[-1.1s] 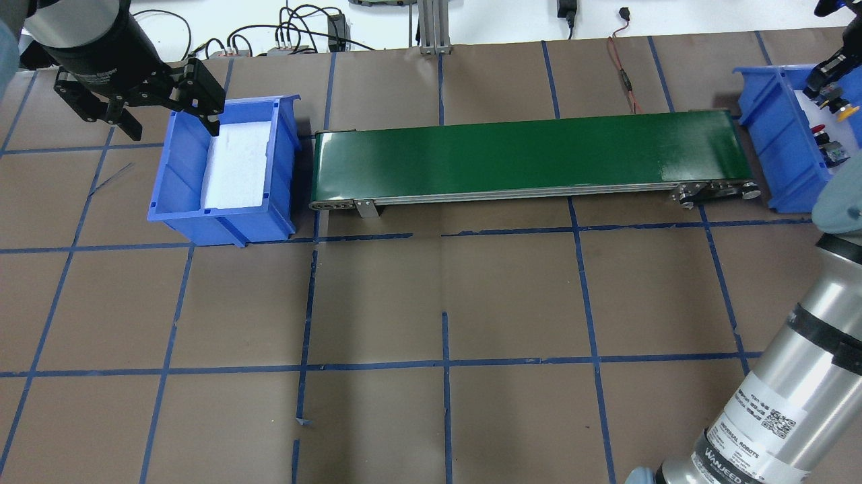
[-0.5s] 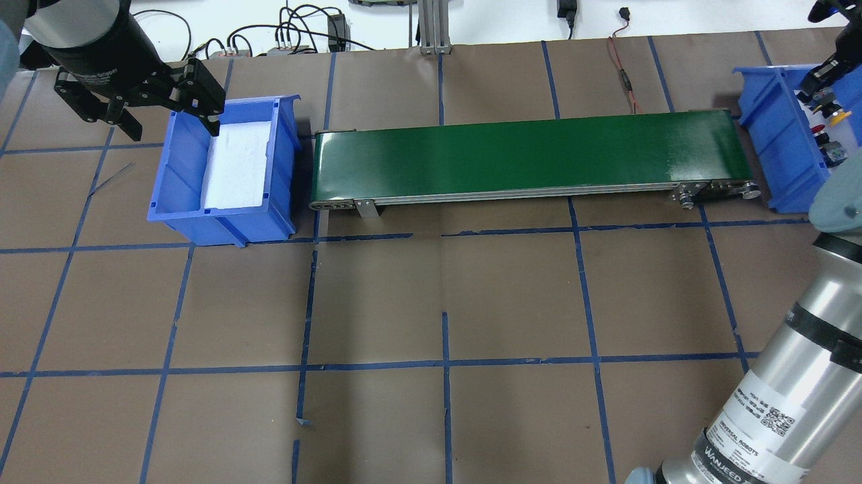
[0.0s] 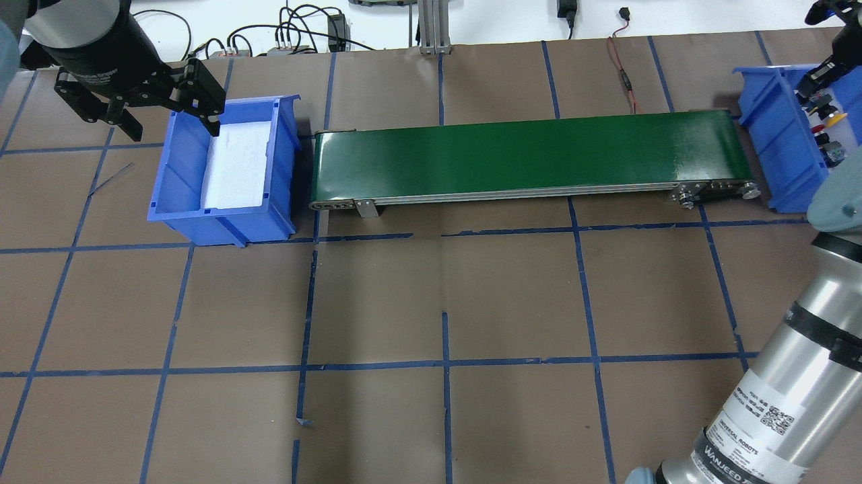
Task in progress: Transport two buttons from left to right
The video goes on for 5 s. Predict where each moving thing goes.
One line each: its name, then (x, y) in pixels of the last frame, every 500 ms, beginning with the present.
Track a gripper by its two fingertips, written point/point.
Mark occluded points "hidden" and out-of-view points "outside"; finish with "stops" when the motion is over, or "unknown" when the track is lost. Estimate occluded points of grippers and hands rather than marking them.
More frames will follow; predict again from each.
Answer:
robot's right gripper: (802, 99)/(818, 90) (802, 96)/(818, 87) (801, 97)/(820, 87) (803, 93)/(821, 83) (824, 74)/(843, 63) (841, 40)/(861, 28) (739, 18)/(761, 6) (623, 24)/(647, 15) (552, 53)/(578, 48) (579, 124)/(610, 119) (605, 144)/(651, 137)

